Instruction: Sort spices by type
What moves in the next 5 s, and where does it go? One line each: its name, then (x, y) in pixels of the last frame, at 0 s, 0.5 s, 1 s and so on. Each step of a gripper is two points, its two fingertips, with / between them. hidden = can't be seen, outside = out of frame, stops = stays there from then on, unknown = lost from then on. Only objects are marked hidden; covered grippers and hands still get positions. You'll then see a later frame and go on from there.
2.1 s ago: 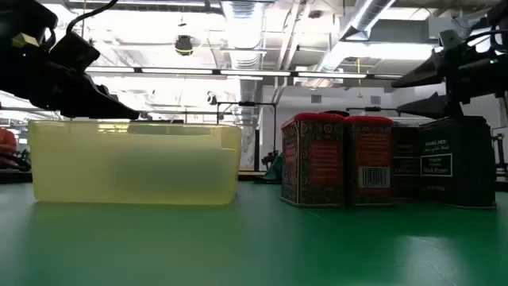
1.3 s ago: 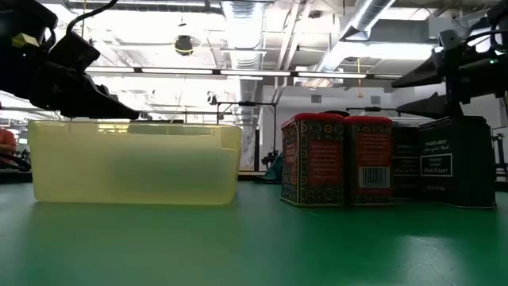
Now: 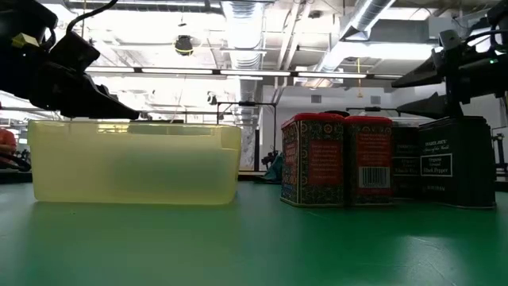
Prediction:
robot's left gripper: (136, 119)/(132, 119) (147, 76)/(146, 61) (148, 70)/(148, 52) (174, 41)/(177, 26) (225, 44)/(229, 28) (258, 65)/(268, 47) (291, 90)/(298, 74) (301, 108)/(309, 95) (306, 116)/(309, 110) (304, 138)/(302, 134) (306, 149)/(304, 147)
robot's right gripper: (392, 89)/(398, 112) (392, 89)/(398, 112) (393, 56)/(393, 88) (392, 62)/(393, 94) (392, 53)/(394, 85) (379, 55)/(384, 76) (391, 77)/(399, 90) (400, 72)/(410, 87) (395, 73)/(404, 89) (385, 71)/(395, 89) (390, 70)/(400, 89)

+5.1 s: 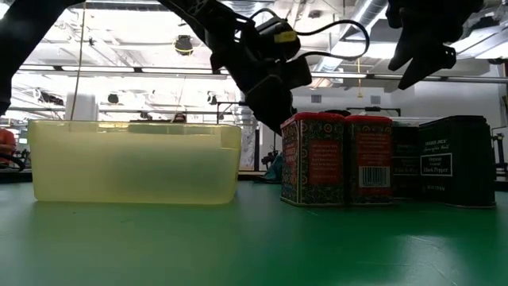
red-brown spice jar: hidden hidden (263, 118) (231, 115) hidden hidden hidden hidden hidden hidden hidden
robot's left gripper: (306, 149)/(304, 147) (293, 136)/(294, 130) (258, 115)/(262, 109) (229, 112)/(234, 107) (189, 127)/(199, 125) (169, 148)/(181, 147) (179, 137)/(194, 134) (226, 86)/(238, 77) (293, 90)/(313, 68) (325, 103)/(353, 88) (310, 127)/(339, 119)
robot's right gripper: (390, 70)/(400, 89) (388, 71)/(398, 89) (386, 72)/(396, 89) (382, 73)/(394, 88) (379, 71)/(393, 88) (370, 62)/(384, 82) (370, 62)/(383, 81) (372, 61)/(383, 80) (400, 58)/(406, 81) (426, 51)/(433, 73) (424, 45)/(433, 68)

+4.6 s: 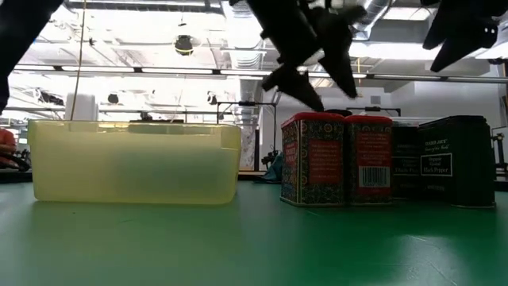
brown spice jar with black lid: hidden hidden hidden hidden hidden (271, 114) (244, 114) hidden hidden hidden hidden
robot's left gripper: (323, 115)/(352, 102) (310, 127)/(338, 119) (305, 133)/(333, 125) (309, 132)/(327, 127) (298, 132)/(313, 128) (282, 104)/(295, 99) (237, 90)/(247, 89) (211, 121)/(222, 121) (206, 141)/(217, 142) (196, 138)/(212, 141) (235, 89)/(246, 81)
robot's right gripper: (424, 49)/(433, 71) (424, 44)/(432, 68) (420, 42)/(429, 66) (416, 41)/(426, 65) (416, 41)/(425, 65) (407, 42)/(418, 64) (402, 39)/(413, 62) (392, 36)/(405, 59) (388, 39)/(402, 60) (389, 40)/(403, 61) (388, 44)/(400, 63)

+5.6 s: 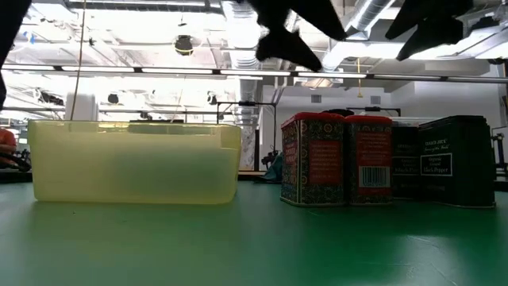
olive-brown spice jar with black lid: (337, 151) (337, 151) (337, 151) (337, 151) (314, 142) (277, 126) (242, 119) hidden hidden hidden hidden
robot's left gripper: (322, 70)/(344, 43) (331, 100)/(354, 82) (335, 117)/(363, 99) (325, 133)/(350, 119) (325, 132)/(340, 123) (274, 98)/(281, 92) (238, 107)/(246, 105) (224, 131)/(232, 129) (216, 141)/(226, 140) (227, 121)/(239, 120) (296, 93)/(309, 85)
robot's right gripper: (388, 38)/(397, 59) (395, 29)/(403, 53) (394, 29)/(403, 53) (392, 29)/(402, 53) (393, 28)/(402, 53) (388, 34)/(400, 56) (376, 45)/(392, 63) (374, 48)/(391, 65) (374, 48)/(391, 65) (374, 48)/(391, 65) (396, 62)/(409, 77)

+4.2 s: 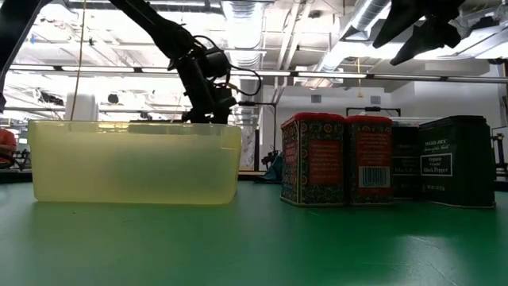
pale spice shaker with white lid: hidden hidden hidden hidden hidden hidden hidden (252, 106) (192, 131) hidden hidden
robot's left gripper: (215, 141)/(227, 140) (253, 104)/(262, 102) (327, 94)/(344, 81) (346, 119)/(365, 112) (334, 138)/(354, 133) (340, 138)/(353, 134) (318, 128)/(328, 124) (256, 92)/(263, 89) (187, 109)/(197, 106) (169, 135)/(187, 132) (204, 94)/(222, 88)
robot's right gripper: (374, 48)/(391, 65) (374, 48)/(391, 65) (409, 64)/(418, 80) (424, 57)/(432, 77) (417, 55)/(427, 74) (411, 55)/(423, 74) (403, 52)/(415, 71) (393, 55)/(405, 70) (369, 44)/(380, 62) stops

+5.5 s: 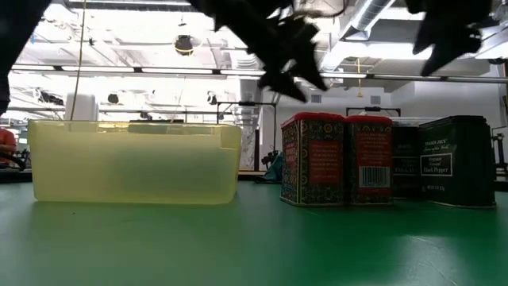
pale spice shaker with white lid: hidden hidden hidden hidden hidden (326, 117) (257, 106) hidden hidden hidden hidden
robot's left gripper: (309, 100)/(327, 90) (359, 110)/(379, 98) (366, 127)/(386, 121) (365, 142)/(387, 136) (362, 142)/(377, 135) (327, 104)/(337, 99) (258, 92)/(268, 87) (210, 111)/(222, 108) (203, 135)/(216, 133) (209, 123)/(226, 120) (261, 69)/(274, 55)
robot's right gripper: (415, 57)/(424, 77) (439, 50)/(448, 74) (434, 50)/(445, 74) (429, 49)/(441, 73) (428, 49)/(440, 73) (417, 48)/(430, 70) (410, 47)/(424, 68) (397, 44)/(410, 65) (392, 43)/(404, 64) (393, 44)/(405, 65) (399, 45)/(406, 66)

